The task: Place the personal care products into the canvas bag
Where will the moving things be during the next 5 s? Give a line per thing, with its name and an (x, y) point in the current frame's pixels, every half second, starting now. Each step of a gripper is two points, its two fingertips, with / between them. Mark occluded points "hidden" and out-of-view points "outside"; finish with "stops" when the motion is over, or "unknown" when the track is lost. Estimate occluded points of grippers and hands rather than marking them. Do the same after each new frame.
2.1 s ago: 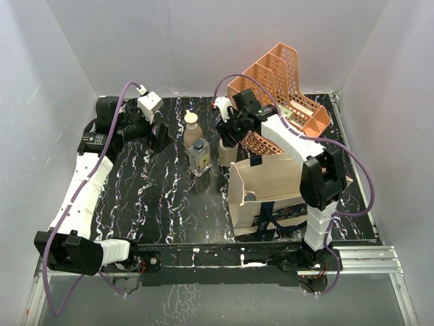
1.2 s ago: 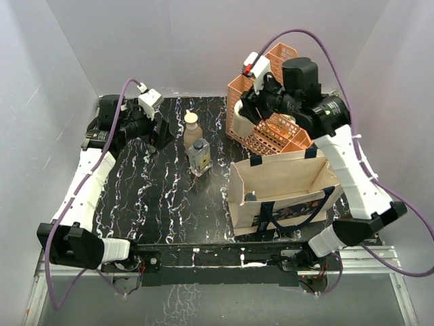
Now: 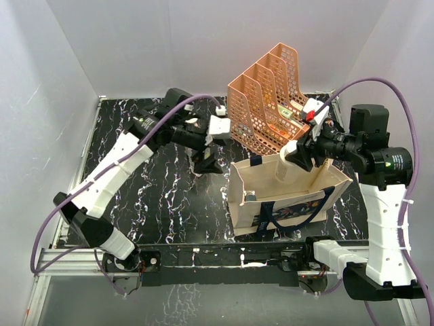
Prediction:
cream cylindrical bottle: (288, 163) (287, 174) (282, 182) (273, 187) (268, 191) (265, 197) hidden hidden hidden (265, 203) (265, 203)
robot's left gripper: (226, 146)/(224, 172) (245, 170)/(235, 194) (247, 181)/(237, 197) (243, 190)/(240, 195) (243, 191)/(242, 192) (243, 191)/(242, 192) (243, 190)/(242, 191) (242, 190)/(242, 191) (241, 191)/(240, 191) (240, 191)/(240, 192) (242, 188)/(238, 195)
robot's right gripper: (286, 155)/(294, 142) (285, 165)/(293, 153) (278, 178)/(284, 167) (273, 182)/(278, 171) (266, 189)/(270, 178) (261, 196)/(265, 185) (259, 197)/(262, 186) (257, 197)/(260, 185) (260, 199)/(264, 184) (259, 196)/(266, 177) (265, 173)/(274, 153)

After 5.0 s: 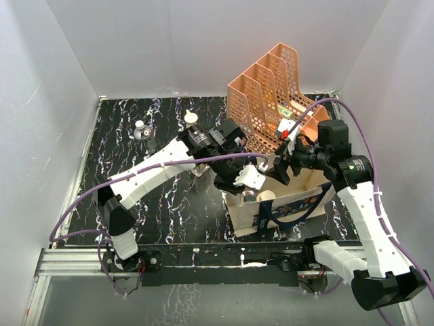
clear square bottle with dark cap: (199, 158) (199, 158) (199, 158) (199, 158) (199, 158) (199, 158) (199, 158) (199, 158) (199, 158) (203, 147) (209, 133)
robot's left gripper: (242, 187)/(237, 195) (235, 166)/(227, 190) (149, 120)/(165, 142) (107, 103)/(135, 112) (113, 105)/(140, 115) (118, 105)/(143, 116) (120, 105)/(145, 117) (121, 106)/(146, 117) (122, 106)/(146, 118) (123, 106)/(147, 118) (129, 110)/(152, 122)
robot's right gripper: (265, 172)/(275, 152) (258, 143)/(271, 122) (216, 146)/(228, 126) (190, 152)/(206, 133) (189, 151)/(205, 134) (190, 154)/(206, 137) (190, 156)/(206, 140) (192, 157)/(207, 142) (191, 155)/(207, 140) (194, 155)/(207, 142) (198, 148)/(209, 132)

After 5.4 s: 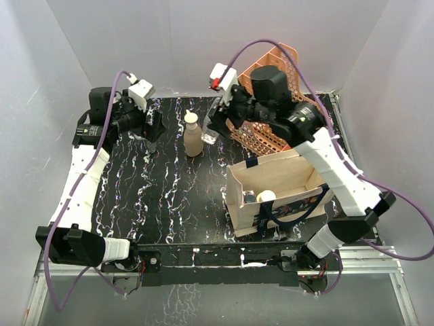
cream cylindrical bottle: (265, 203) (265, 203) (265, 203) (265, 203) (265, 203) (265, 202) (263, 194) (260, 195) (254, 198) stops
clear square bottle with dark cap: (214, 122) (267, 120) (296, 148) (298, 156) (296, 165) (291, 172) (288, 170) (288, 167) (288, 168) (284, 174) (277, 182)
canvas bag with navy handles: (281, 192) (281, 192) (281, 192) (281, 192) (281, 192) (281, 191) (282, 190) (281, 189) (274, 188) stops
robot's left gripper: (147, 115)/(167, 128) (188, 126)/(198, 149) (230, 156)/(225, 183) (247, 179)/(236, 199) (242, 188)/(241, 188) (239, 184)/(239, 185) (234, 177)/(234, 178) (232, 176)/(231, 176) (221, 175)/(220, 175) (218, 171)/(215, 176) (226, 162)/(216, 187)
robot's right gripper: (208, 123)/(221, 100) (268, 119)/(284, 95) (290, 147)/(305, 122) (292, 156)/(306, 133) (290, 162)/(304, 139) (286, 170)/(297, 149) (285, 169)/(295, 147) (284, 164)/(296, 143) (284, 165)/(295, 144) (282, 172)/(291, 151) (275, 186)/(279, 165)

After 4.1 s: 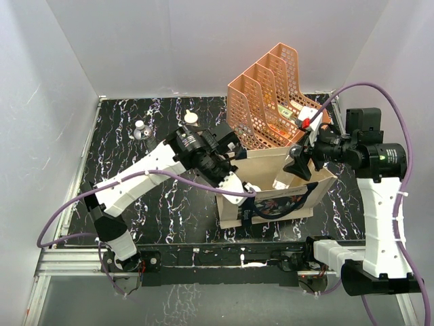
clear square bottle with dark cap: (288, 168) (282, 176) (275, 183) (270, 186) (266, 189) (263, 191) (262, 193) (265, 193) (268, 193) (270, 193) (271, 193)
robot's left gripper: (217, 174)/(217, 175) (220, 168)/(214, 178) (225, 158)/(217, 185) (207, 137)/(205, 166) (197, 124)/(201, 152) (189, 116)/(196, 144) (188, 116)/(196, 143) (187, 117)/(195, 145) (182, 116)/(192, 144) (180, 116)/(191, 143) (170, 109)/(185, 133)
robot's right gripper: (284, 166)/(295, 145) (282, 176)/(289, 155) (273, 188)/(276, 167) (267, 194)/(266, 173) (264, 196)/(260, 176) (261, 199)/(256, 179) (258, 201)/(254, 180) (257, 200)/(254, 180) (256, 202)/(253, 178) (254, 194)/(253, 168) (251, 174)/(253, 146)

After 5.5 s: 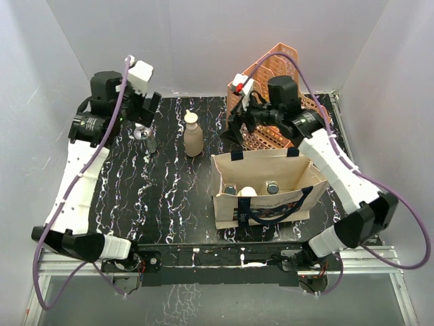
tan pump bottle: (193, 136) (193, 136) (193, 136) (193, 136) (193, 136) (193, 136) (193, 138) (194, 141) (200, 150) (202, 162) (202, 162)
robot's left gripper: (124, 97)/(152, 110) (104, 117)/(132, 120) (116, 121)/(142, 125) (119, 120)/(144, 125) (119, 120)/(145, 126) (119, 120)/(145, 126) (119, 120)/(145, 126) (123, 120)/(147, 127) (127, 121)/(150, 128) (129, 123)/(152, 130) (129, 125)/(152, 132)
robot's right gripper: (219, 134)/(231, 112) (188, 125)/(205, 107) (182, 124)/(200, 108) (180, 125)/(197, 110) (181, 124)/(196, 112) (185, 123)/(195, 114) (185, 122)/(195, 115) (188, 125)/(197, 117) (195, 100)/(196, 98) (191, 128)/(202, 114) (191, 152)/(206, 132)

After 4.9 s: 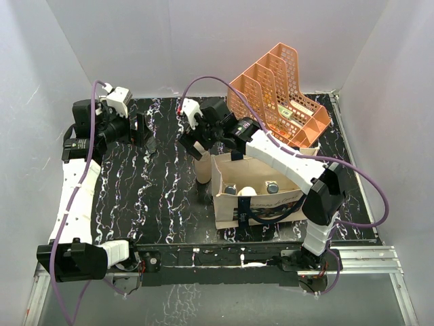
tan pump bottle: (202, 162) (202, 162) (202, 162) (202, 162) (202, 162) (202, 163) (202, 165) (201, 167) (199, 170) stops
robot's right gripper: (189, 151)/(203, 131) (196, 156)/(209, 138) (196, 155)/(207, 140) (195, 153)/(206, 139) (196, 153)/(204, 141) (197, 152)/(205, 141) (196, 147)/(203, 137) (191, 147)/(199, 135) (189, 154)/(201, 133) (190, 162)/(201, 142) (189, 162)/(198, 146)

